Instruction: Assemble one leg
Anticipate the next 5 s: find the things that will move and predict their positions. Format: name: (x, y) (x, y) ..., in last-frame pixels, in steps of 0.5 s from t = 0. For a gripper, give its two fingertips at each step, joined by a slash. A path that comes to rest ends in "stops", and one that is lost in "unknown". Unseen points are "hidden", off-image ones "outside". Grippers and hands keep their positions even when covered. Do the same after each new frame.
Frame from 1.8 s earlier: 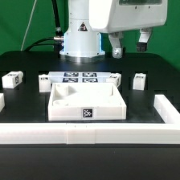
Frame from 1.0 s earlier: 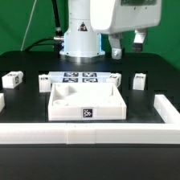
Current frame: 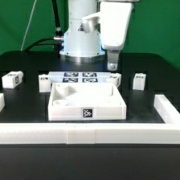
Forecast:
white square tabletop: (86, 101) (86, 101) (86, 101) (86, 101) (86, 101) (85, 102) (85, 104) (88, 105) (108, 108) (124, 110) (127, 111)
gripper: (114, 68)/(115, 62) (90, 76)/(88, 70) (89, 79)/(87, 72) (91, 89)/(90, 80) (90, 95)/(89, 85) (89, 93)/(89, 87) (89, 91)/(89, 90) (89, 91)/(89, 90) (109, 94)/(109, 93) (125, 96)/(125, 96) (125, 97)/(125, 96)

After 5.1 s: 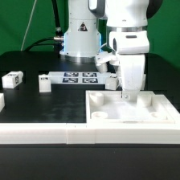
gripper: (125, 98)/(124, 95) (127, 101)/(123, 92) (127, 96)/(124, 87) (125, 77)/(125, 70) (120, 77)/(130, 71) (120, 75)/(142, 71) (123, 74)/(148, 73) (125, 74)/(150, 74) (125, 72)/(149, 72) (127, 70)/(150, 71) (129, 76)/(153, 77)

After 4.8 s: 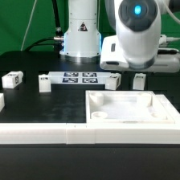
white table leg with tags: (139, 81) (140, 81) (140, 81) (140, 81) (138, 76) (140, 63) (140, 55) (139, 53) (139, 55) (138, 57) (137, 60)
gripper: (128, 73)/(151, 73) (129, 78)/(152, 78) (130, 79)/(153, 80) (136, 79)/(146, 80) (135, 79)/(146, 79) (136, 54)/(147, 54) (137, 57)/(148, 56) (133, 52)/(145, 51) (133, 55)/(145, 54) (130, 57)/(141, 56) (130, 60)/(141, 58)

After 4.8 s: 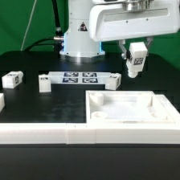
white table leg with tags: (137, 59) (136, 62) (136, 65) (139, 68) (156, 69) (157, 70) (166, 83) (162, 94) (162, 95) (161, 97) (161, 97)
gripper: (129, 58)/(141, 56) (135, 56)/(146, 55) (133, 59)/(144, 58) (129, 61)/(140, 62) (147, 65)/(158, 65) (149, 67)/(160, 66) (159, 77)/(170, 76) (154, 92)/(165, 91) (153, 95)/(164, 93) (149, 96)/(167, 93) (145, 96)/(170, 92)

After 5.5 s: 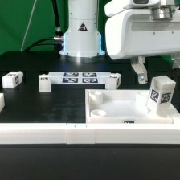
white table leg with tags: (161, 97) (161, 97) (161, 97) (160, 97) (158, 97) (158, 97) (158, 97) (158, 98) (158, 99) stops
gripper: (148, 82)/(173, 78) (150, 84)/(176, 78) (150, 88)/(177, 80) (153, 91)/(175, 85) (158, 89)/(170, 86) (155, 87)/(171, 86) (150, 87)/(166, 89) (151, 85)/(164, 89) (155, 84)/(169, 89) (147, 86)/(178, 92) (146, 90)/outside

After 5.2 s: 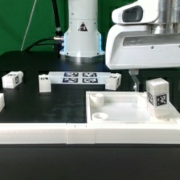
white table leg with tags: (158, 99) (159, 99) (161, 100) stops
gripper: (143, 91)/(178, 89) (148, 92)/(173, 89) (153, 91)/(170, 91) (153, 90)/(169, 92) (154, 89)/(165, 93) (157, 88)/(166, 94) (150, 88)/(178, 95) (147, 91)/outside (147, 93)/outside (154, 92)/(170, 91) (153, 93)/(170, 93)

